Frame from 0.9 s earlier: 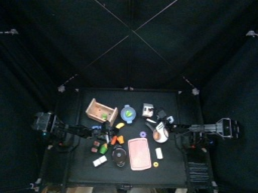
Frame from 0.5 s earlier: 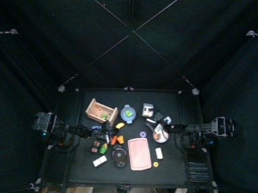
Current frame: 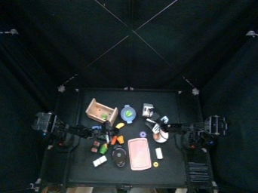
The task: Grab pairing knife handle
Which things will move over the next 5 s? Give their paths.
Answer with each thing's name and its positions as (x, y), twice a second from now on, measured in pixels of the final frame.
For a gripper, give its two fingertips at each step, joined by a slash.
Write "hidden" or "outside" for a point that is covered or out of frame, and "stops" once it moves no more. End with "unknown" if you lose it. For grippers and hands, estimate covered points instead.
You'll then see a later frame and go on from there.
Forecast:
robot's right gripper: (151, 125)/(156, 120) (151, 124)/(156, 120) (149, 126)/(154, 121) (151, 124)/(155, 119) (152, 121)/(157, 117) (153, 123)/(157, 119) (152, 125)/(156, 121) (151, 126)/(155, 122) (150, 123)/(154, 119) (148, 120)/(149, 119) (148, 116)/(149, 115)

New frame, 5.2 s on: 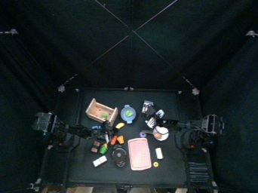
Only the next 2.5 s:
robot's right gripper: (148, 115)/(149, 114) (147, 115)/(149, 113) (144, 120)/(145, 119) (143, 121)/(146, 117) stops

